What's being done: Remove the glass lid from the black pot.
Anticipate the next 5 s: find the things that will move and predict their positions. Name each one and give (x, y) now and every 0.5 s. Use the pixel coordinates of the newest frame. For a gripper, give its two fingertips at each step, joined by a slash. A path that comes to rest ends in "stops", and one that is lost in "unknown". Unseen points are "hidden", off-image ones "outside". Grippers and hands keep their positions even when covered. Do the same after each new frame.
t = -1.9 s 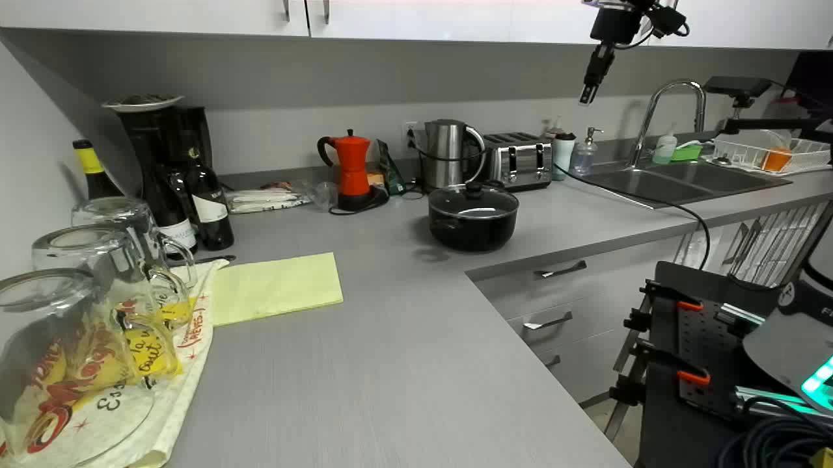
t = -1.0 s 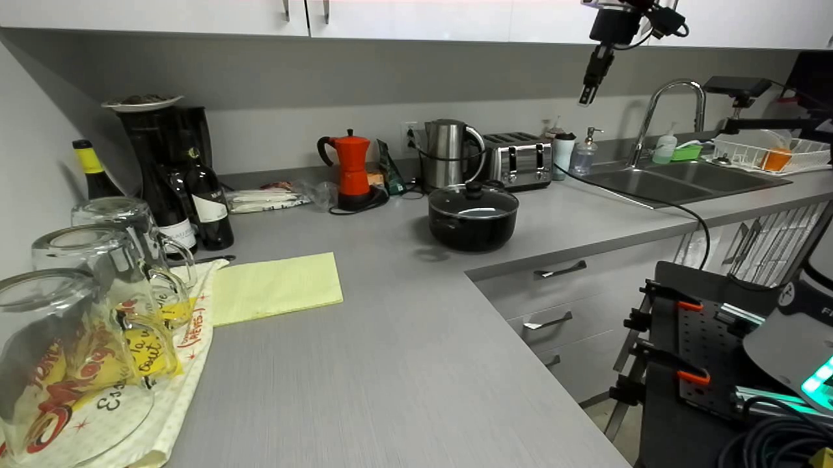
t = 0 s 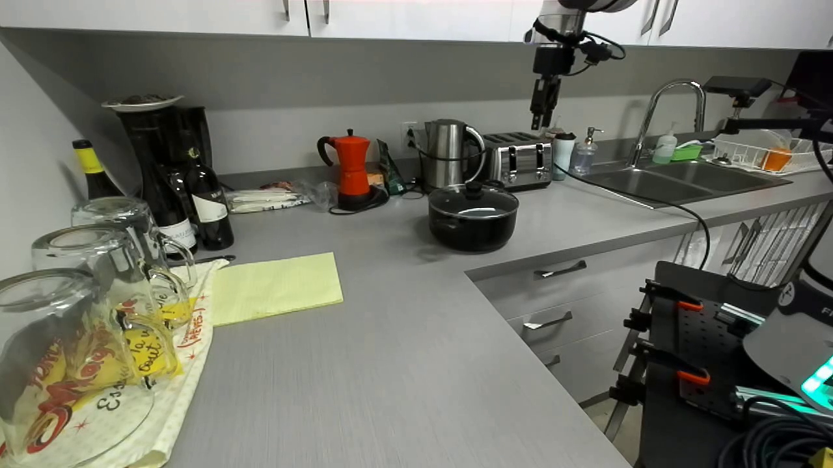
black robot gripper: (534, 129)/(545, 127) (507, 145)/(520, 143) (488, 159)/(502, 156) (477, 166)/(491, 163) (472, 174)/(488, 172) (468, 182)/(484, 180) (465, 189)/(482, 187) (465, 192)/(482, 189) (466, 192)/(480, 191) (469, 188)/(480, 187) (472, 179)/(483, 178)

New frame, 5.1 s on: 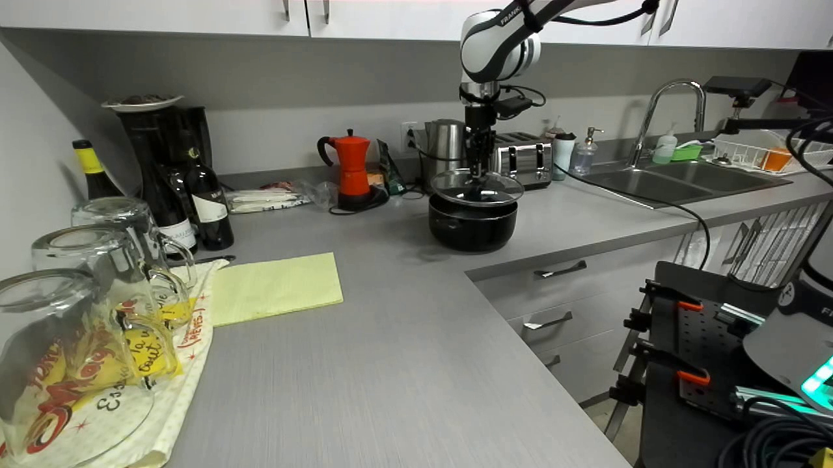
glass lid with black knob: (478, 187) (494, 184) (518, 182) (542, 187) (565, 195) (570, 202) (564, 209) (555, 216) (548, 220) (543, 220) (537, 220)
black robot gripper: (472, 178)/(483, 177) (490, 174)/(500, 173) (513, 172)/(525, 170) (537, 176)/(551, 175) (560, 185)/(575, 184) (564, 192)/(581, 192) (557, 199)/(574, 199) (546, 207)/(564, 206) (540, 211)/(557, 209) (535, 212)/(552, 209) (530, 213)/(546, 210)

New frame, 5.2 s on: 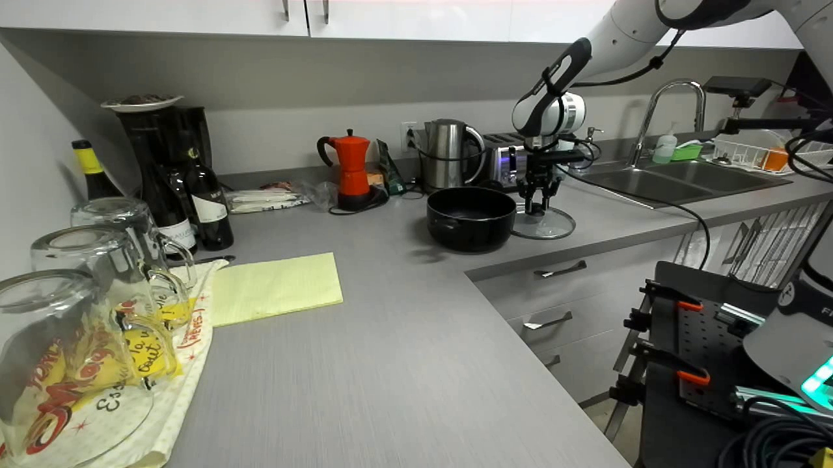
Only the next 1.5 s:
black robot gripper: (527, 213)/(544, 211) (522, 203)/(544, 201) (516, 194)/(543, 191) (513, 187)/(543, 185)

